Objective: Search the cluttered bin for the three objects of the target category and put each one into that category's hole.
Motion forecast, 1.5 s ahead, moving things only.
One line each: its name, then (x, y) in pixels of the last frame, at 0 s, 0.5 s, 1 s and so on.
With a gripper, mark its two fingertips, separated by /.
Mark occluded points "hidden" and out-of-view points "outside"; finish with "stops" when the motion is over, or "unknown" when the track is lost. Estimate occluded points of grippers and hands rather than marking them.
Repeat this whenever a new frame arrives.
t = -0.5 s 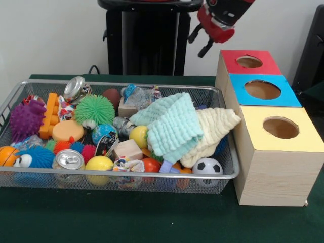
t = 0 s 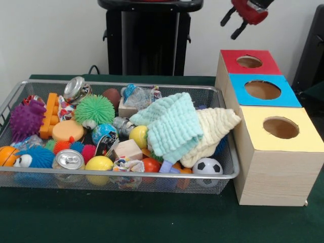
gripper: (223, 28)/(231, 38) (250, 14)/(258, 22) (271, 6)/(279, 14) outside/(292, 1)

